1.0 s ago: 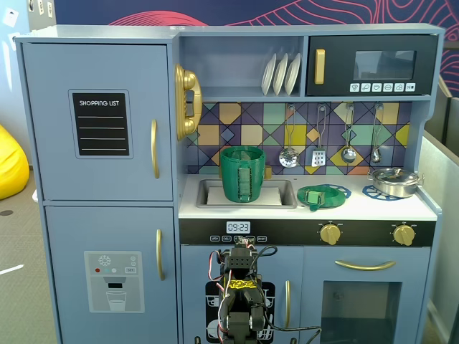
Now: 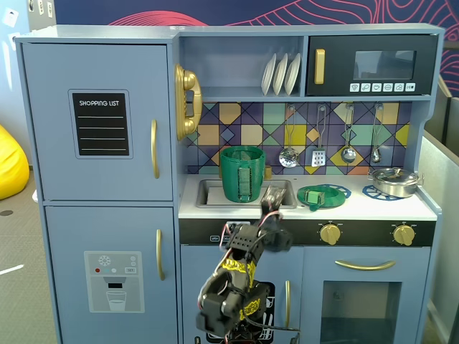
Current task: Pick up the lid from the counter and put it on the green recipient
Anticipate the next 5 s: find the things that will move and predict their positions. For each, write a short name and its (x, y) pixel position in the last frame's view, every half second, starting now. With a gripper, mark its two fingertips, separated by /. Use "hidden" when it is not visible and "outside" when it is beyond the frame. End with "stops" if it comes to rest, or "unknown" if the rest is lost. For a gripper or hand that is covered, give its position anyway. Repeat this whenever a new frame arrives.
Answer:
green round lid: (321, 196) (321, 196) (321, 195) (321, 190) (321, 186) (282, 139) (250, 133) (243, 148) (243, 152) stops
black robot gripper: (273, 226)/(285, 229) (291, 207)/(309, 211) (304, 194)/(322, 198) (307, 189)/(321, 192) (310, 184)/(319, 186) (276, 141)/(286, 143) (246, 135)/(257, 135) (240, 147)/(251, 147) (238, 150)/(252, 150) (234, 149)/(254, 149) (234, 187)/(254, 187)

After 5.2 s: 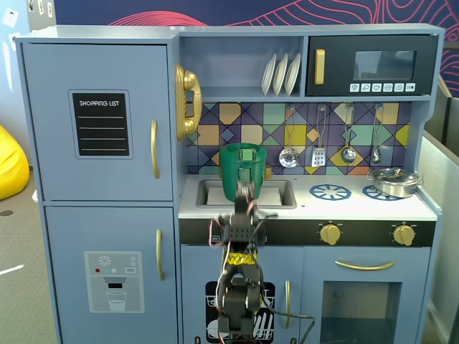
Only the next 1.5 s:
black robot gripper: (235, 214)/(253, 214) (238, 227)/(251, 227) (240, 239)/(249, 239) (242, 247)/(248, 247)

